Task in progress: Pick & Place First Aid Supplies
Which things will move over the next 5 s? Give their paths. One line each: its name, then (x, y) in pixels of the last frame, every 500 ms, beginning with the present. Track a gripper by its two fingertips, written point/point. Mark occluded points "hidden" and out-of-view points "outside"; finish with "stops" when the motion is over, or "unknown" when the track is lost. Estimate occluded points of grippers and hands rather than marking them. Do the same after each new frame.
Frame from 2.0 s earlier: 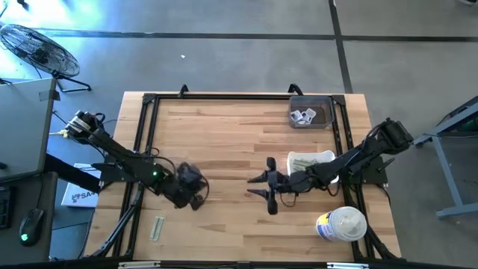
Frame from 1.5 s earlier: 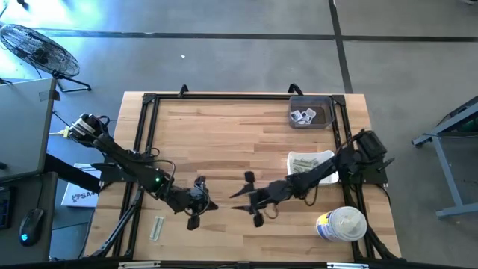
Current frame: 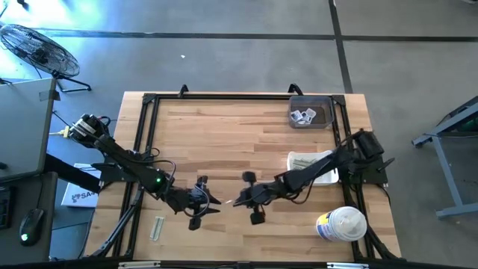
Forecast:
wrapped adhesive bandage: (235, 201) (291, 161) hidden hidden hidden hidden hidden (302, 170) stops
robot's left gripper: (222, 204)/(221, 211) (220, 204)/(220, 212) (220, 204)/(219, 212) (220, 205)/(219, 213) (220, 204)/(220, 212) (205, 205)/(204, 213) (173, 225)/(174, 232) (159, 237)/(161, 244) (158, 236)/(160, 242) (160, 238)/(160, 238) (174, 244)/(174, 244)
robot's right gripper: (234, 203)/(234, 203) (293, 166)/(293, 166) (306, 166)/(306, 166) (313, 169)/(313, 169) (311, 172)/(312, 167) (286, 178)/(287, 173) (253, 212)/(252, 207) (249, 205)/(249, 200) (249, 205)/(249, 200) (249, 205)/(248, 200) (248, 209)/(247, 203)

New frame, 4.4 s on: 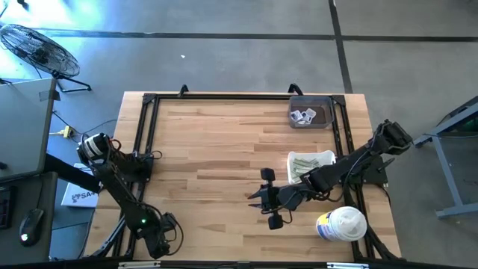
wrapped adhesive bandage: hidden hidden hidden hidden hidden hidden hidden hidden (202, 229) (221, 223) (227, 222)
robot's left gripper: (160, 238)/(160, 238) (172, 242)/(172, 242) (170, 244)/(170, 245) (169, 237)/(170, 243) (165, 238)/(167, 244) (165, 236)/(167, 242) (165, 239)/(165, 241) (170, 240)/(170, 240) (195, 240)/(195, 240) (214, 231)/(214, 231) (222, 230)/(222, 230)
robot's right gripper: (249, 205)/(249, 200) (248, 206)/(248, 201) (246, 210)/(245, 205) (246, 209)/(245, 204) (245, 207)/(244, 201) (245, 206)/(244, 201) (245, 206)/(244, 201) (244, 211)/(243, 206) (228, 237)/(225, 230) (227, 232)/(222, 223) (229, 221)/(227, 216)

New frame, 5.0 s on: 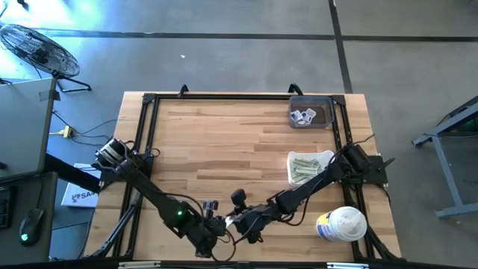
wrapped adhesive bandage: (227, 222) (232, 216) (242, 204) hidden hidden (312, 170) (310, 169) (308, 169) (308, 170) (308, 170) hidden
robot's left gripper: (222, 230)/(222, 230) (217, 225)/(217, 226) (193, 226)/(193, 230) (188, 233)/(188, 237) (189, 232)/(189, 236) (190, 232)/(190, 236) (189, 230)/(189, 235) (190, 222)/(190, 226) (194, 222)/(194, 226) (204, 199)/(204, 204) (207, 189)/(207, 193)
robot's right gripper: (229, 221)/(227, 216) (231, 219)/(231, 219) (256, 196)/(256, 196) (315, 179)/(315, 179) (329, 174)/(329, 174) (316, 168)/(317, 167) (306, 163)/(311, 158) (288, 146)/(292, 140) (288, 161)/(291, 154) (291, 167)/(292, 160) (291, 177)/(291, 169)

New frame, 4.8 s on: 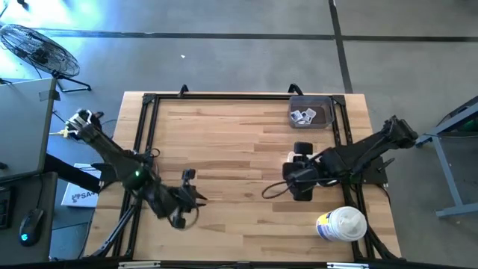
robot's left gripper: (208, 199)/(207, 203) (201, 173)/(200, 177) (182, 162)/(181, 165) (187, 166)/(186, 169) stops
robot's right gripper: (291, 174)/(292, 166) (302, 170)/(301, 163) (321, 169)/(317, 162) (313, 178)/(310, 170) (307, 173)/(305, 165) (301, 159)/(301, 152) (300, 149)/(301, 143) stops

